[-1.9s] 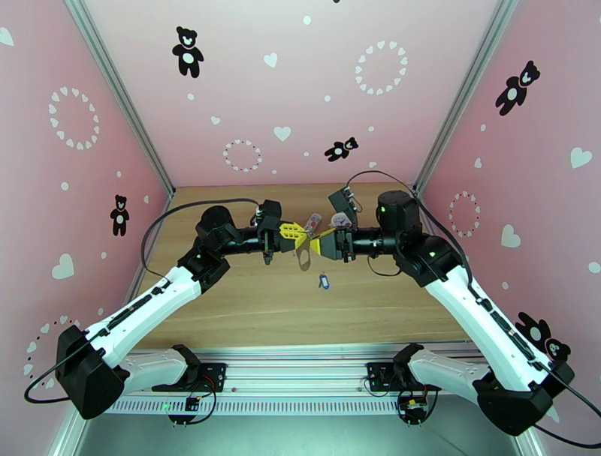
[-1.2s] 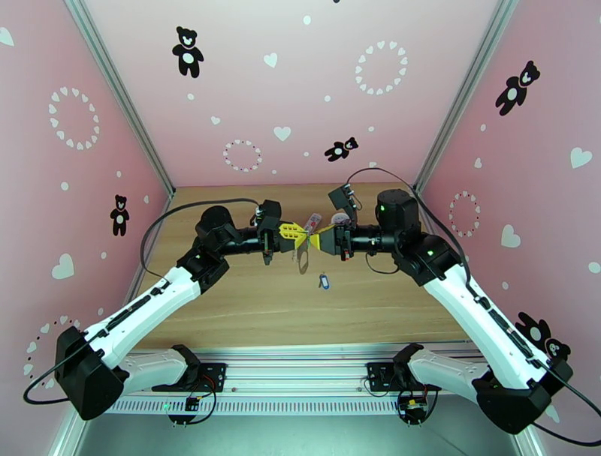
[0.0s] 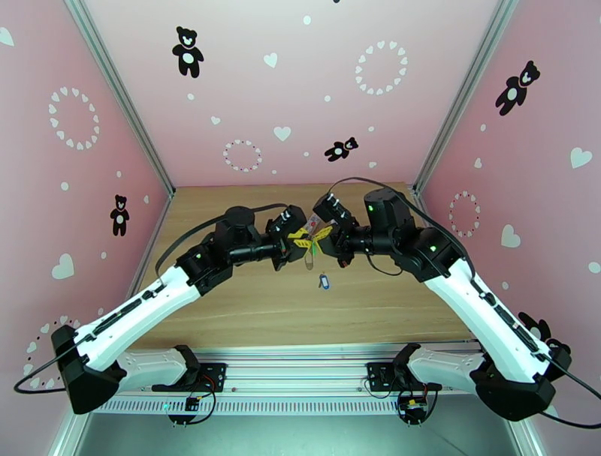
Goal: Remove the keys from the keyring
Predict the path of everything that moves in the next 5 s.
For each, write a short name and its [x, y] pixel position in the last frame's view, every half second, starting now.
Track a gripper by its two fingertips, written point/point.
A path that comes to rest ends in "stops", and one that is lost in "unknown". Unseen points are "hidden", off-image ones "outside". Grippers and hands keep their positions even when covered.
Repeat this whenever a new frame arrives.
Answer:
metal plate keyring with small rings: [309, 255] [312, 260] [314, 264] [313, 267] [311, 267] [312, 267] [312, 267] [311, 266] [313, 262] [318, 263] [318, 261]
left gripper: [308, 233]/[311, 244] [309, 235]/[313, 253] [310, 238]/[315, 261] [313, 242]/[316, 260] [314, 245]/[316, 255] [315, 246]/[316, 252] [316, 246]/[316, 251] [315, 243]/[315, 248] [312, 239]/[313, 249] stops

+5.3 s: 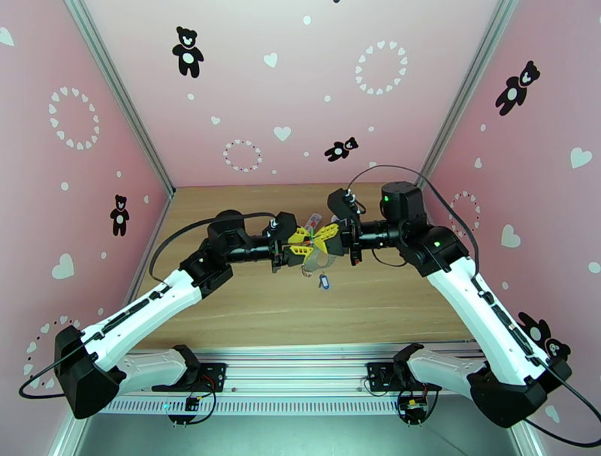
metal plate keyring with small rings: [317, 257] [312, 258] [310, 257] [311, 259] [312, 261] [318, 266] [319, 266] [315, 258] [311, 255] [310, 261] [310, 268]
key with green tag: [311, 235] [313, 235] [313, 236] [313, 239] [313, 241] [312, 240] [316, 237] [318, 238] [315, 243] [317, 246] [317, 251]
left gripper: [312, 236]/[313, 250] [312, 234]/[315, 248] [312, 237]/[315, 251] [312, 240]/[313, 251] [312, 242]/[312, 252] [312, 246]/[312, 250] [313, 244]/[313, 248] [313, 236]/[313, 240] [313, 227]/[315, 235] [310, 226]/[313, 239] [306, 228]/[310, 245]

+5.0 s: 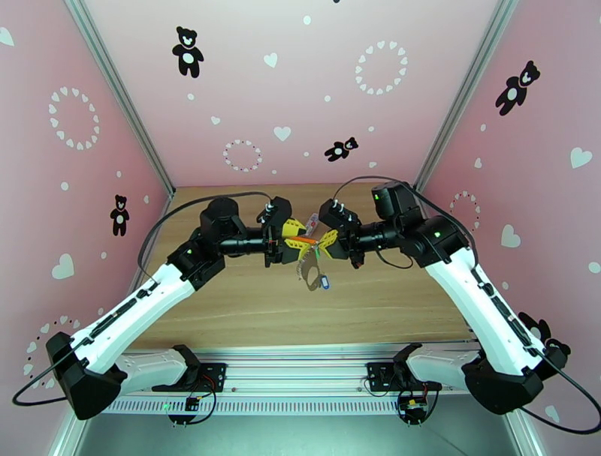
metal plate keyring with small rings: [310, 268] [316, 270] [315, 269] [309, 265] [311, 258] [314, 256] [313, 258] [313, 255] [312, 248] [311, 242] [308, 237]
key with green tag: [317, 251] [318, 254] [317, 252] [314, 246] [312, 241] [311, 239] [317, 235] [315, 232] [313, 228] [310, 224] [307, 220]
left gripper: [306, 228]/[310, 246] [308, 233]/[309, 250] [310, 237]/[310, 253] [312, 241]/[312, 251] [311, 243]/[311, 248] [313, 243]/[312, 247] [313, 241]/[312, 245] [313, 235]/[312, 239] [311, 230]/[310, 234] [309, 225]/[308, 229] [307, 221]/[306, 225]
right gripper: [317, 243]/[318, 246] [316, 244]/[317, 247] [314, 244]/[315, 247] [313, 243]/[314, 246] [313, 243]/[314, 245] [315, 241]/[316, 244] [319, 241]/[319, 244] [321, 237]/[322, 240] [324, 226]/[322, 233] [327, 215]/[323, 226] [326, 207]/[320, 221]

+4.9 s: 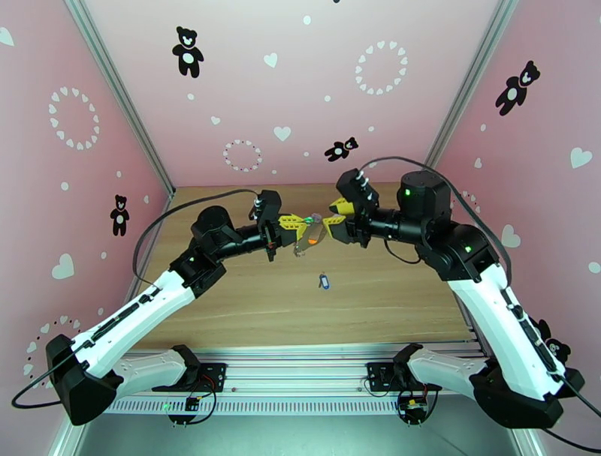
metal plate keyring with small rings: [310, 237] [302, 235] [296, 233] [296, 232] [299, 235] [300, 231] [297, 226] [304, 247] [310, 247] [306, 248] [302, 244]
right gripper: [330, 207]/[323, 221] [315, 207]/[312, 220] [303, 207]/[303, 219] [302, 211]/[302, 219] [307, 215]/[307, 220] [308, 211]/[308, 215] [305, 205]/[305, 208] [303, 213]/[303, 217] stops

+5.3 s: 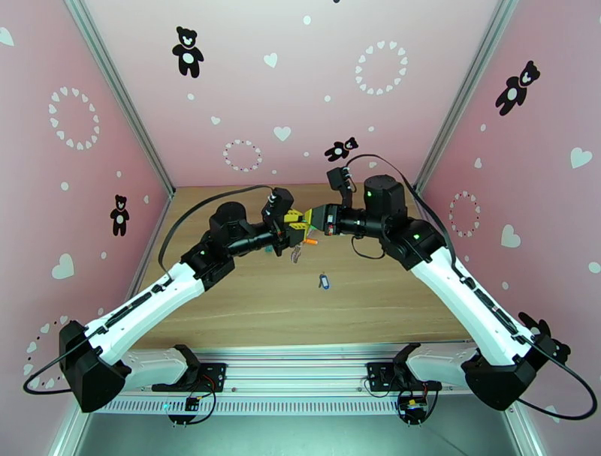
key with green tag: [305, 223] [306, 223] [306, 223] [306, 223] [306, 222] [306, 221] [308, 221] [309, 219] [301, 211] [297, 207] [301, 211]

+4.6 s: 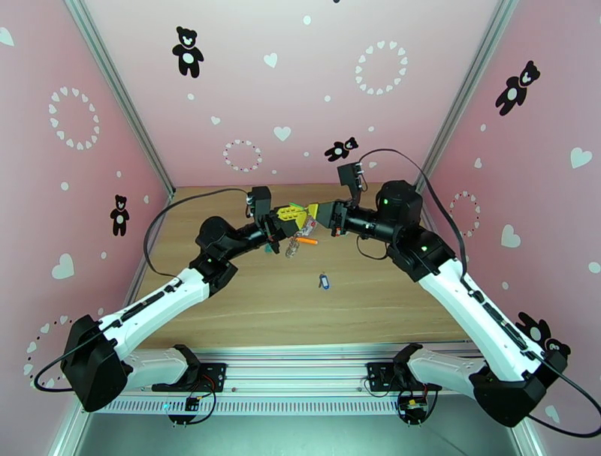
metal plate keyring with small rings: [296, 236] [306, 239] [316, 242] [308, 241] [306, 242] [312, 244] [312, 242] [310, 237] [310, 239] [298, 259] [283, 276]
key with green tag: [297, 206] [301, 212] [306, 218] [305, 218] [305, 215] [306, 211] [307, 214] [312, 217] [330, 219] hidden [353, 289]
left gripper: [307, 210]/[306, 214] [305, 215]/[306, 223] [302, 220]/[306, 232] [304, 220]/[308, 232] [306, 217]/[310, 229] [307, 214]/[311, 224] [309, 217]/[312, 223] [311, 220]/[312, 224] [311, 223]/[311, 227] [300, 239]/[299, 243] [284, 252]/[283, 256]
right gripper: [306, 207]/[306, 210] [307, 209]/[307, 212] [308, 210]/[308, 213] [307, 211]/[307, 214] [307, 211]/[307, 214] [307, 212]/[307, 214] [307, 212]/[307, 214] [311, 214]/[311, 217] [332, 214]/[332, 217] [351, 252]/[351, 256] [357, 282]/[358, 287]

